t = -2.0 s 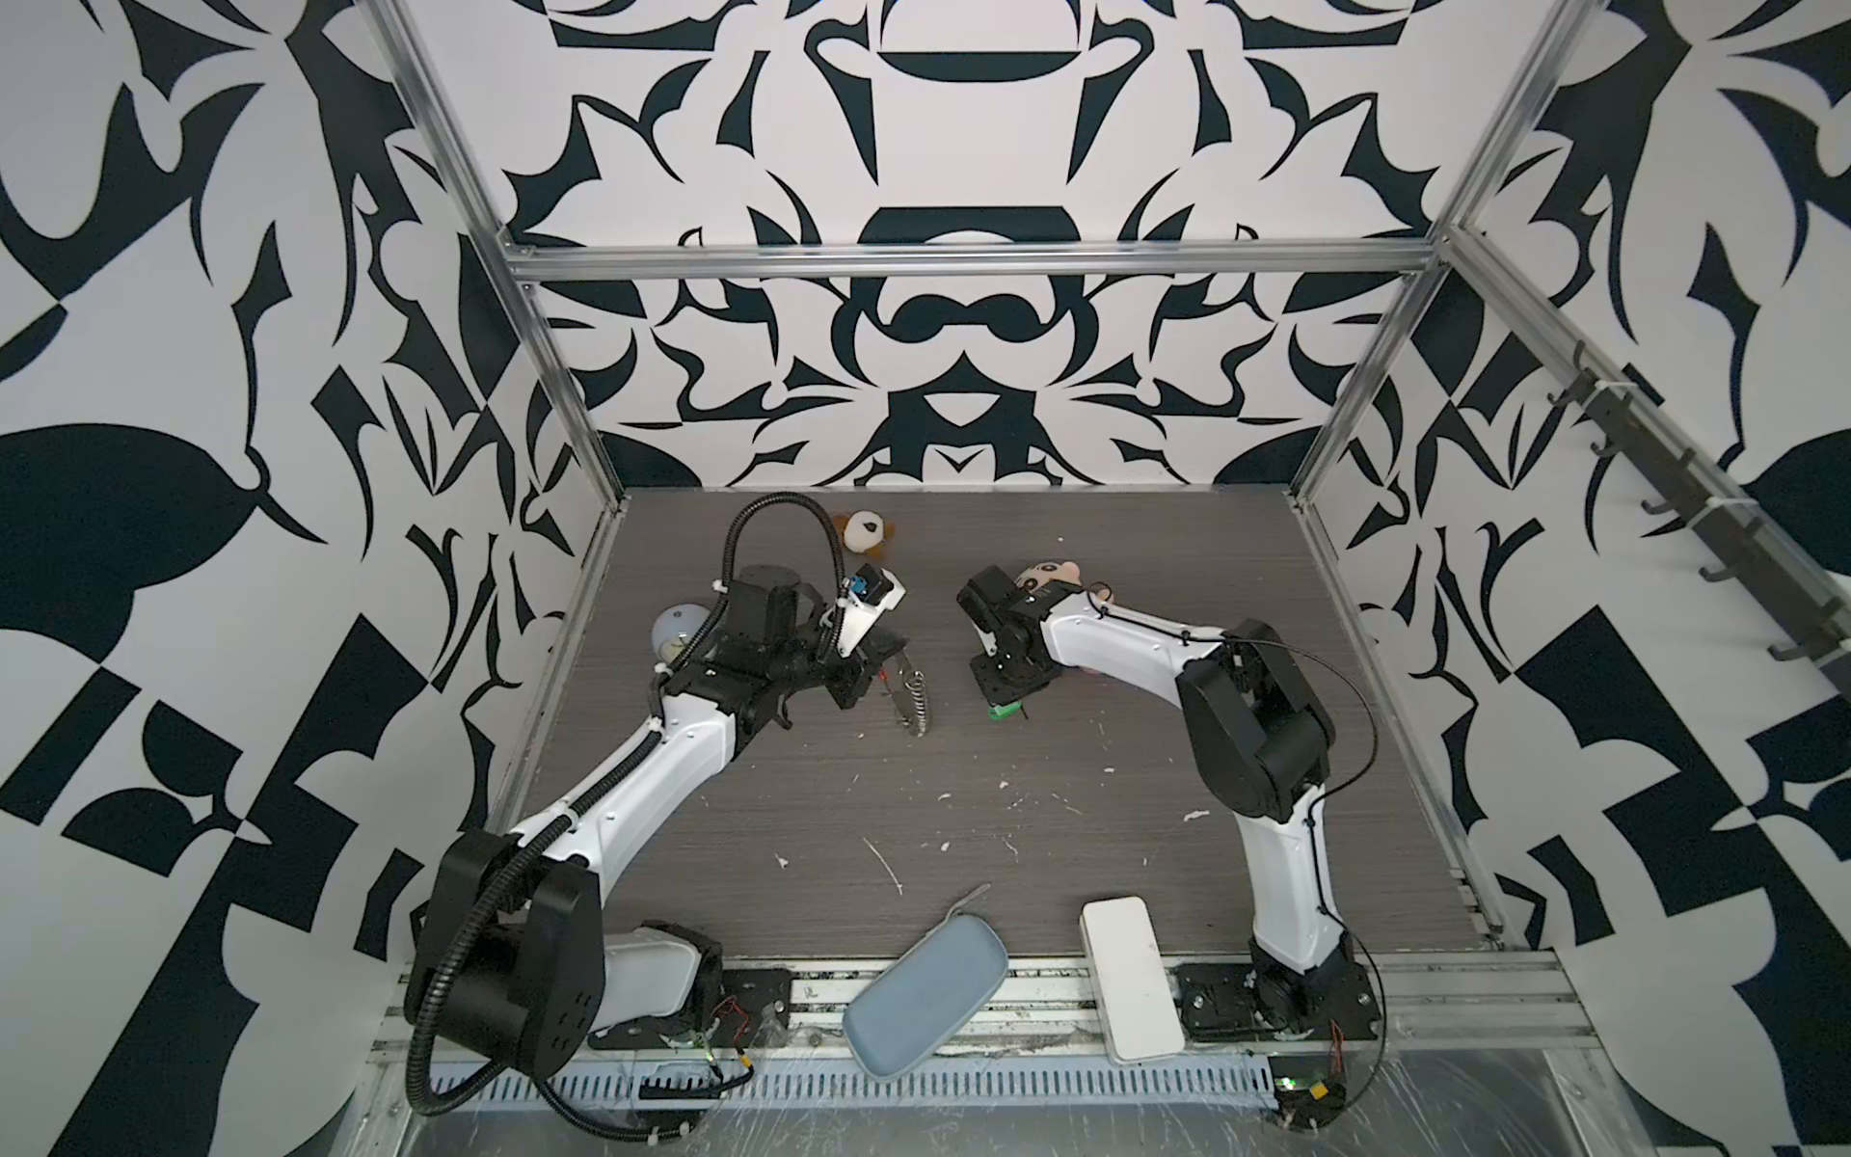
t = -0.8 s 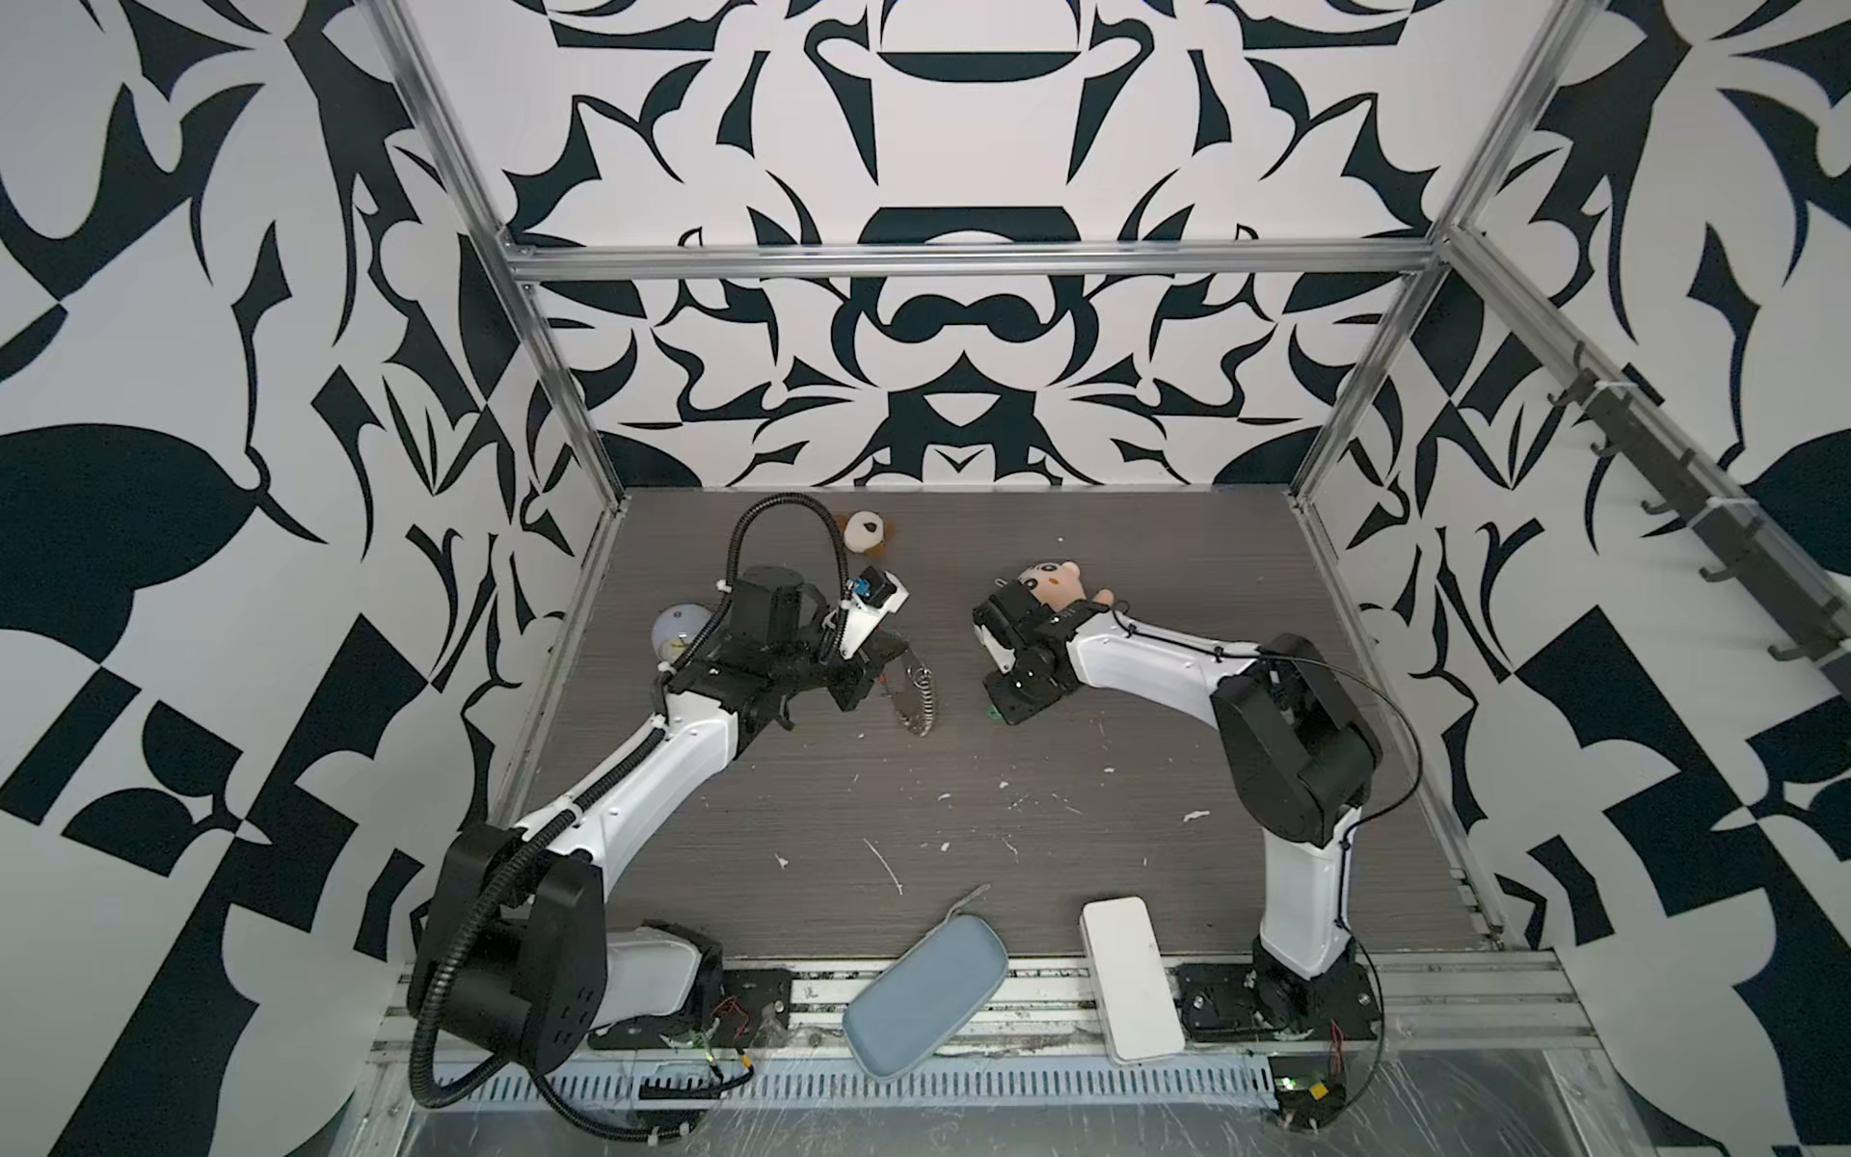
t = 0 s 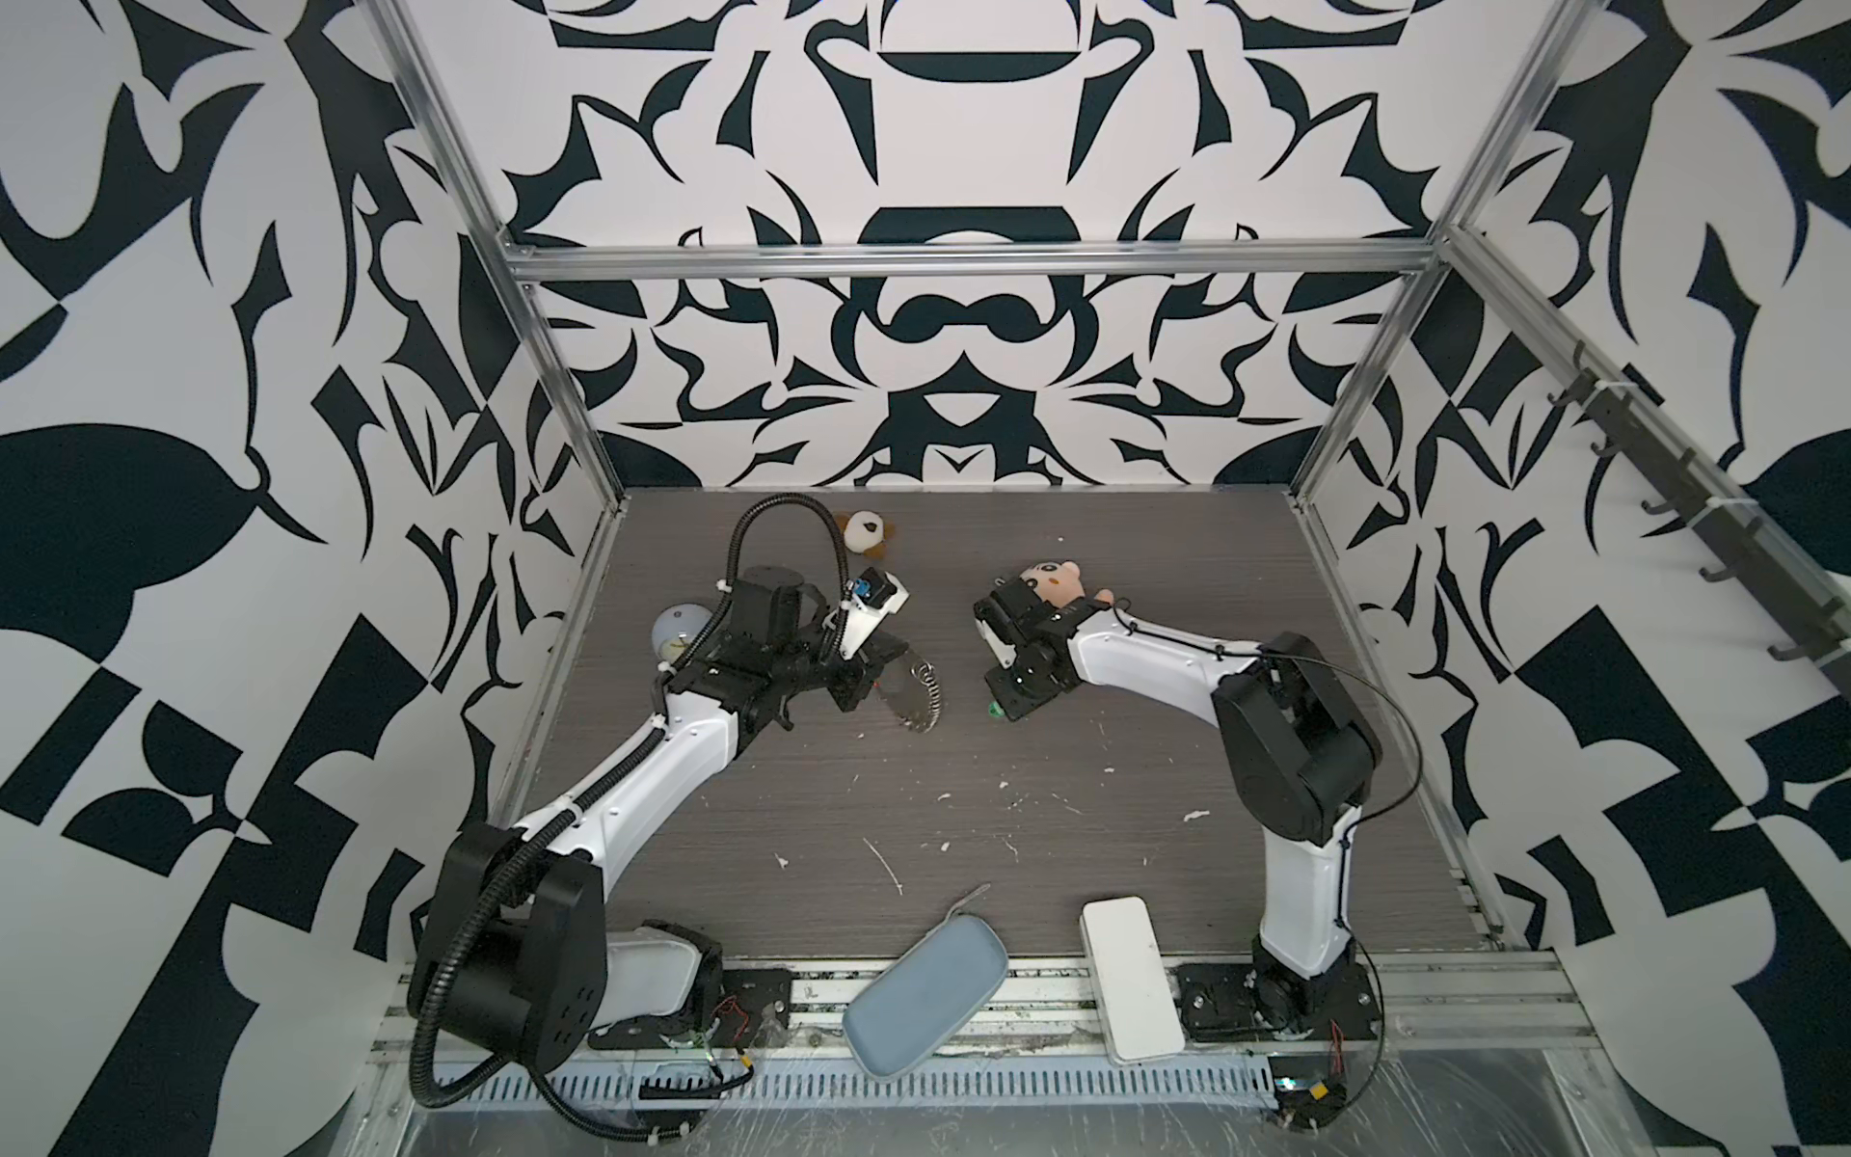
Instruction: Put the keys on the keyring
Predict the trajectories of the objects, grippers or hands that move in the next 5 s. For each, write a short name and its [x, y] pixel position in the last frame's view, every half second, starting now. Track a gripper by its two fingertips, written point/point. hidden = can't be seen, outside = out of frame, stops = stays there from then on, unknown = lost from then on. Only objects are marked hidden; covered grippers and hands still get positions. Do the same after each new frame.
metal keyring holder with rings: [911, 688] [928, 654] [936, 657] [945, 658] [950, 654] [946, 656] [946, 654] [947, 651] [949, 648] [956, 646] [957, 624]
key with green tag: [998, 706] [1024, 648] [997, 630] [973, 616] [964, 617] [954, 619] [954, 617] [956, 614] [957, 610] [962, 610] [967, 588]
key with red tag: hidden [902, 631] [917, 637] [928, 641] [930, 635] [933, 631] [924, 633] [926, 631] [931, 628] [936, 623] [947, 586]
robot's left gripper: [906, 646]/[906, 646] [925, 596]/[925, 596] [931, 617]/[931, 617] [943, 616]/[943, 616] [949, 602]/[949, 602] [951, 598]/[951, 598] [951, 598]/[951, 598] [951, 599]/[951, 599] [950, 598]/[950, 598] [954, 590]/[954, 590] [963, 552]/[963, 552]
robot's right gripper: [1019, 693]/[1019, 693] [1036, 634]/[1036, 634] [1006, 609]/[1006, 609] [979, 607]/[980, 607] [971, 610]/[971, 610] [961, 607]/[961, 607] [959, 601]/[959, 601] [955, 595]/[955, 595] [964, 601]/[964, 601] [969, 606]/[969, 606] [1000, 581]/[1005, 582]

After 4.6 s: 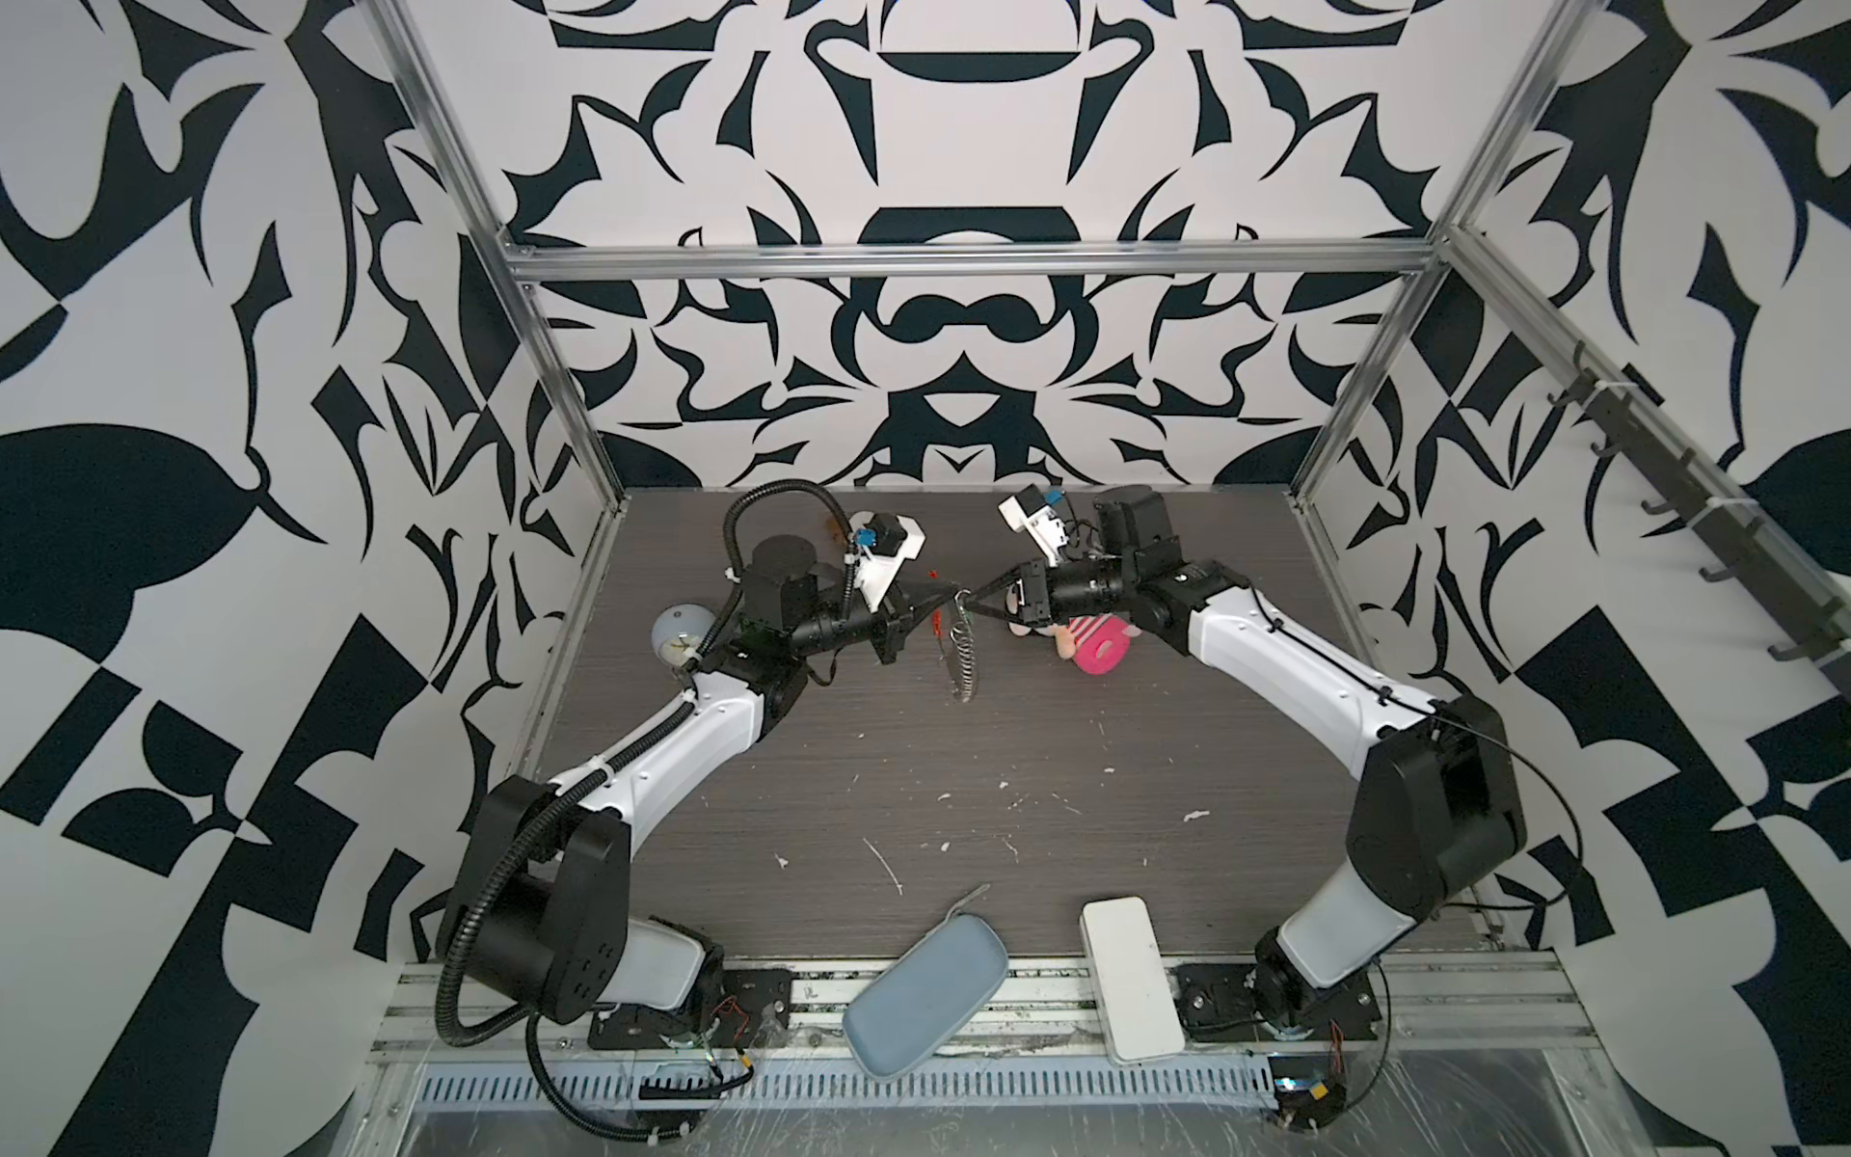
metal keyring holder with rings: [957, 645] [957, 619] [957, 593] [954, 593] [937, 581] [943, 581] [949, 581] [946, 573] [940, 564] [954, 602] [954, 623]
key with green tag: [963, 610] [967, 583] [972, 555] [963, 555] [949, 552] [954, 552] [960, 552] [957, 544] [957, 532] [969, 570] [969, 596]
key with red tag: [937, 622] [950, 577] [963, 532] [963, 532] [949, 524] [960, 528] [972, 532] [966, 532] [963, 509] [952, 570] [972, 590]
robot's left gripper: [955, 587]/[955, 587] [962, 545]/[962, 545] [957, 534]/[957, 534] [957, 530]/[957, 530] [952, 517]/[952, 517] [957, 515]/[957, 515] [960, 519]/[960, 519] [960, 509]/[960, 509] [957, 503]/[957, 503] [934, 526]/[939, 532] [944, 558]/[947, 567]
robot's right gripper: [968, 604]/[968, 604] [1010, 570]/[1016, 571] [987, 539]/[995, 539] [963, 533]/[969, 532] [949, 538]/[953, 537] [995, 528]/[1003, 526] [972, 518]/[976, 518] [963, 512]/[965, 511] [959, 506]/[959, 506] [962, 543]/[962, 543] [968, 571]/[968, 571]

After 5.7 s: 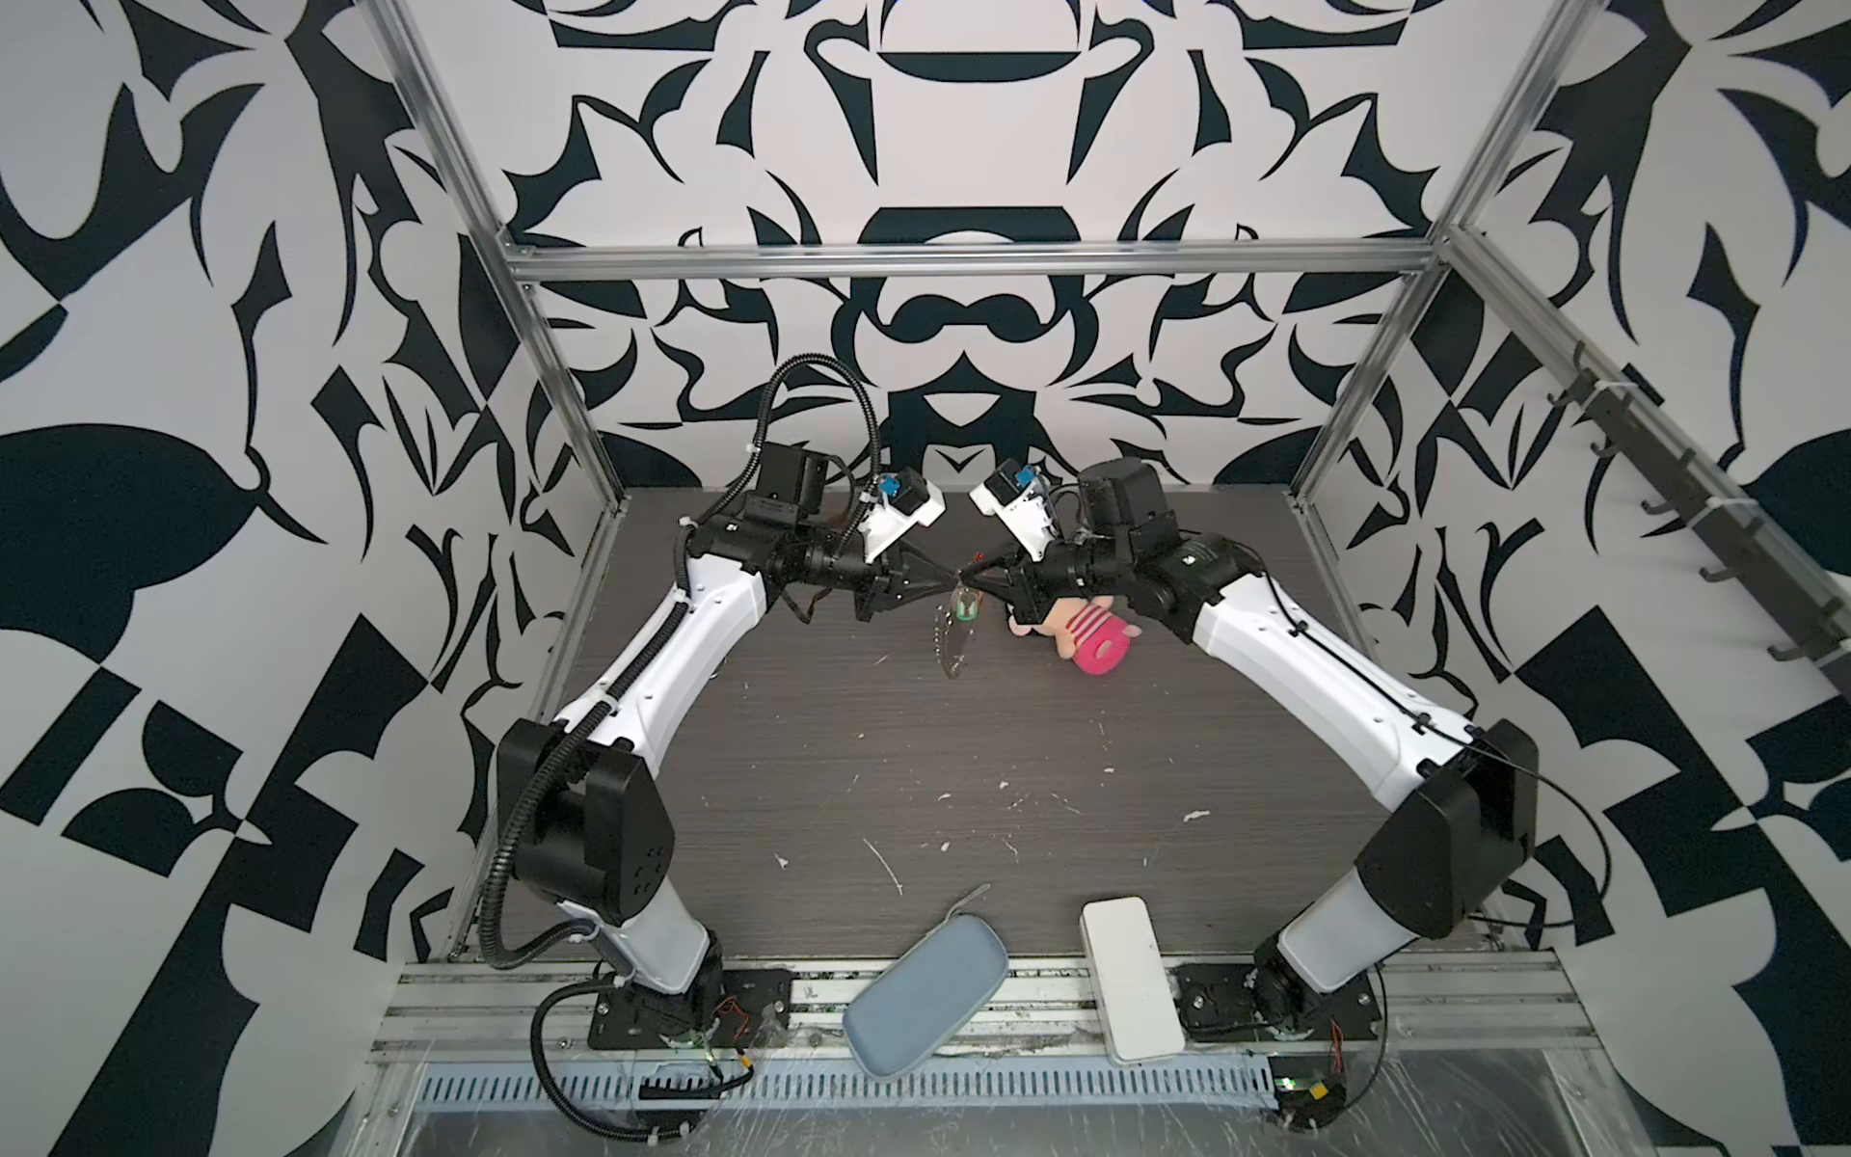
metal keyring holder with rings: [954, 625] [948, 630] [941, 635] [940, 602] [936, 570] [929, 540] [938, 544] [938, 535] [948, 531] [945, 550] [940, 556]
key with green tag: [966, 605] [962, 603] [958, 602] [951, 571] [943, 539] [927, 526] [939, 519] [955, 517] stops
key with red tag: [957, 596] [953, 595] [949, 593] [934, 567] [928, 548] [962, 521] [955, 528] [957, 499] [955, 494] [957, 526] [956, 521]
robot's left gripper: [952, 573]/[954, 583] [945, 567]/[948, 579] [949, 573]/[949, 573] [940, 554]/[940, 554] [938, 497]/[938, 497] [937, 480]/[937, 480] [936, 471]/[936, 471] [938, 474]/[938, 474] stops
robot's right gripper: [962, 578]/[962, 577] [959, 580]/[959, 580] [953, 574]/[953, 574] [969, 545]/[981, 536] [942, 531]/[949, 526] [937, 523]/[938, 523] [929, 528]/[933, 523] [976, 500]/[983, 494] [960, 485]/[963, 482] stops

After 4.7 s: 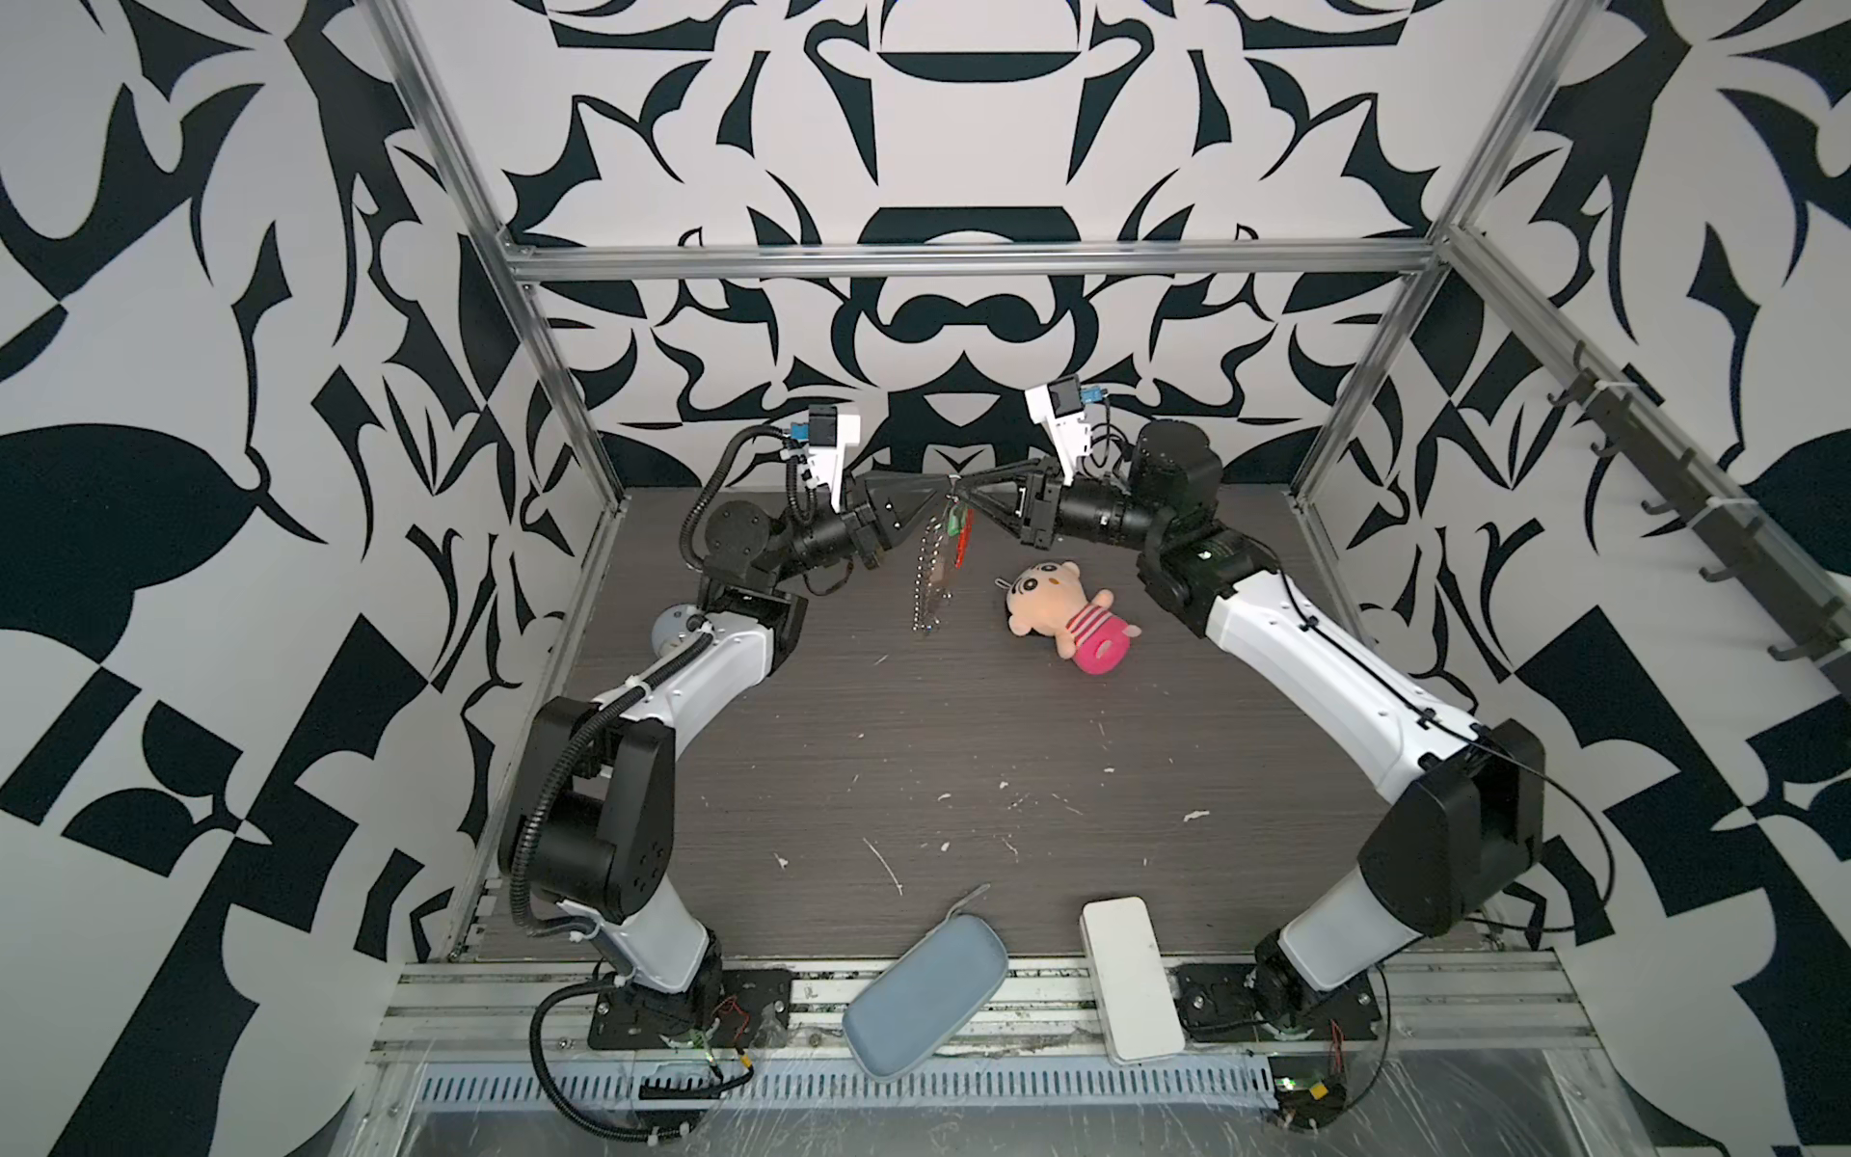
metal keyring holder with rings: [934, 558] [942, 556] [967, 569] [957, 589] [944, 609] [956, 597] [949, 609] [932, 597] [919, 574] [909, 545] [920, 550]
key with green tag: [952, 518] [957, 518] [976, 539] [971, 557] [964, 574] [963, 576] [960, 573] [941, 562] [930, 543] [919, 523] [918, 519]
key with red tag: [963, 535] [952, 513] [989, 542] [984, 560] [975, 577] [975, 578] [975, 581] [904, 581] [908, 549] [915, 502] [915, 524]
robot's left gripper: [949, 482]/[949, 482] [949, 482]/[950, 483] [928, 515]/[934, 526] [939, 541]/[941, 547] [947, 540]/[948, 544] [955, 544]/[955, 545] [954, 543]/[954, 543] [930, 541]/[930, 541] [910, 524]/[910, 524] [904, 490]/[904, 490] [908, 487]/[908, 487]
robot's right gripper: [955, 487]/[958, 484] [955, 487]/[955, 487] [966, 506]/[966, 506] [958, 542]/[958, 542] [956, 544]/[956, 544] [955, 544]/[956, 544] [953, 540]/[954, 539] [950, 495]/[962, 490] [918, 507]/[925, 507] [911, 524]/[915, 523] [945, 525]/[949, 523]

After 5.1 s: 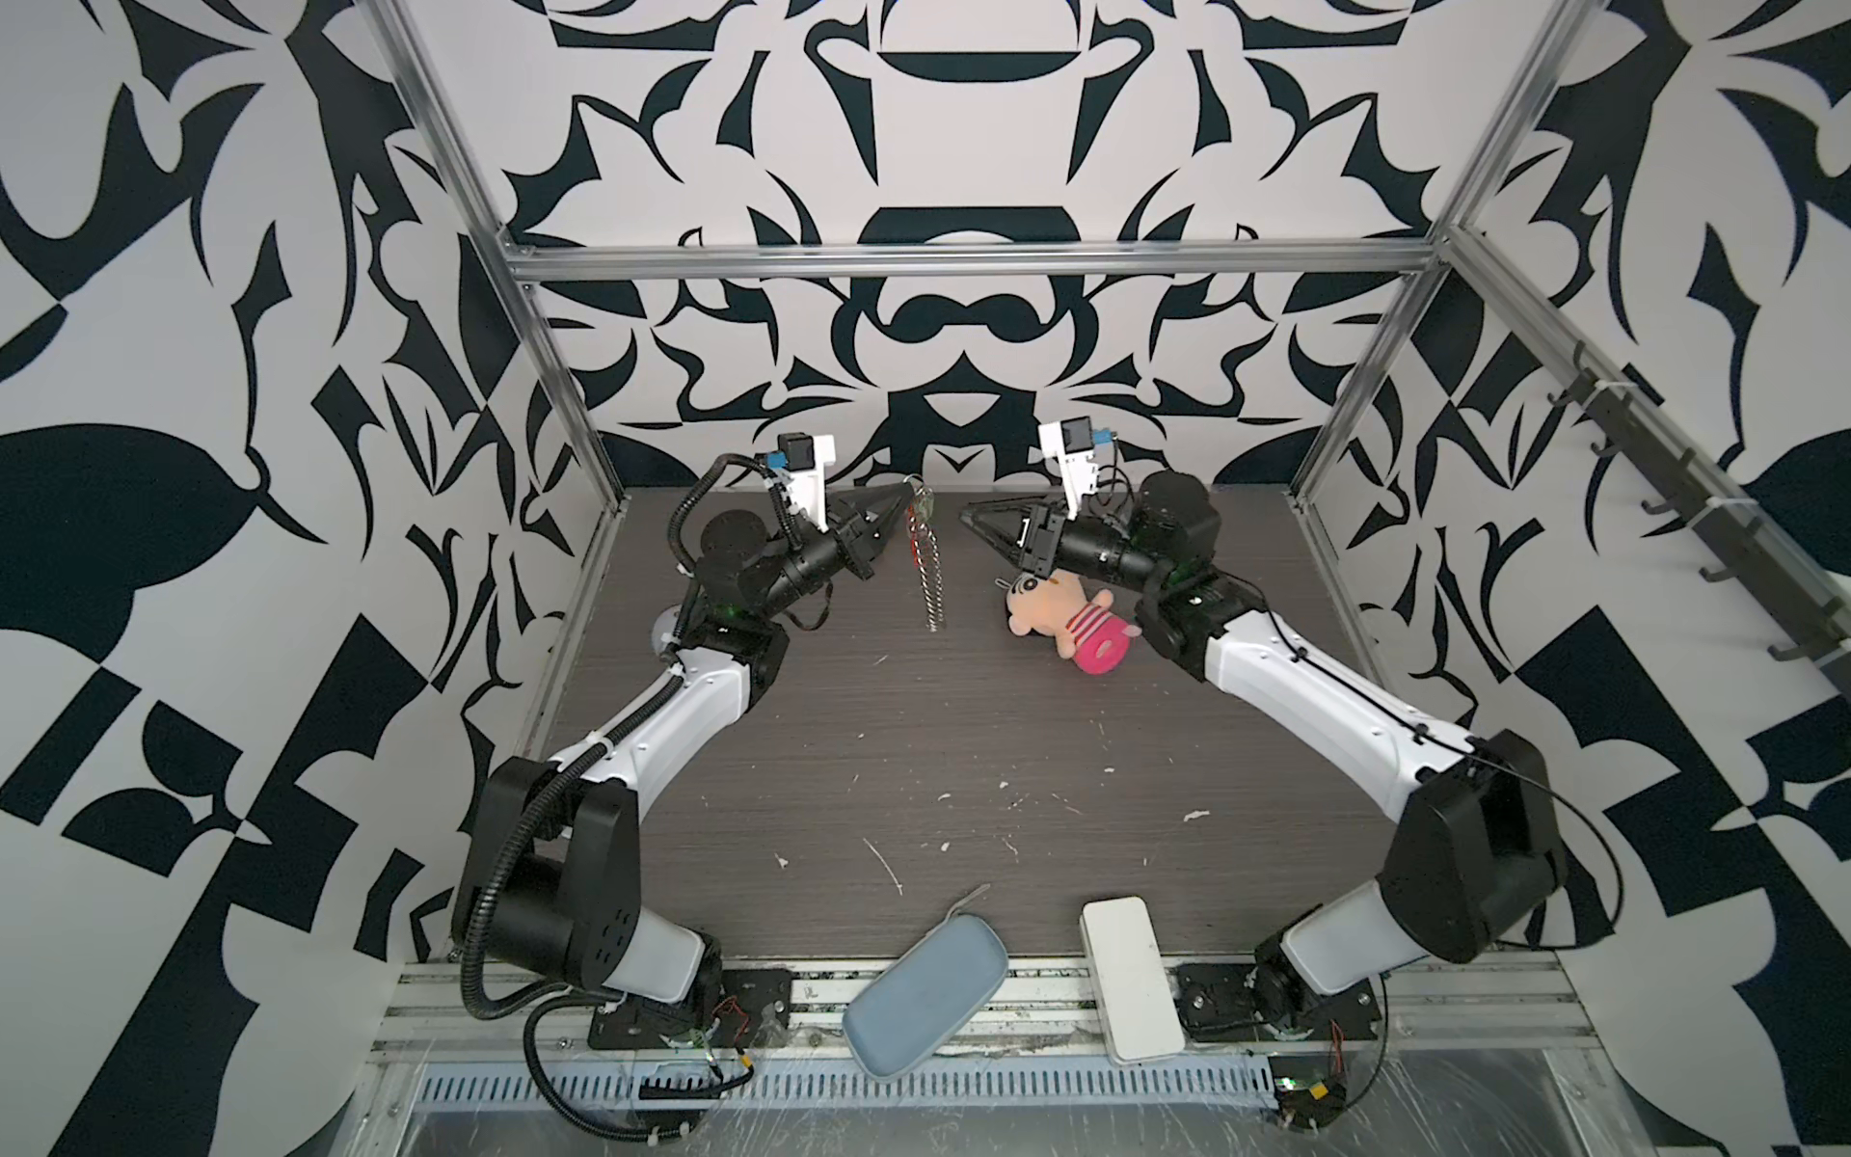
key with red tag: [914, 538] [885, 489] [882, 506] [898, 527] [902, 536] [902, 522] [911, 514] [911, 512] [925, 528] [952, 523] [943, 521]
robot's right gripper: [962, 513]/[967, 510] [935, 506]/[943, 502] [923, 500]/[925, 498] [919, 507]/[923, 505] [965, 472]/[970, 470] [928, 490]/[930, 490] [956, 475]/[958, 475] [937, 473]/[941, 471] [948, 464]/[952, 462] [944, 468]/[947, 468] [937, 475]/[940, 475]

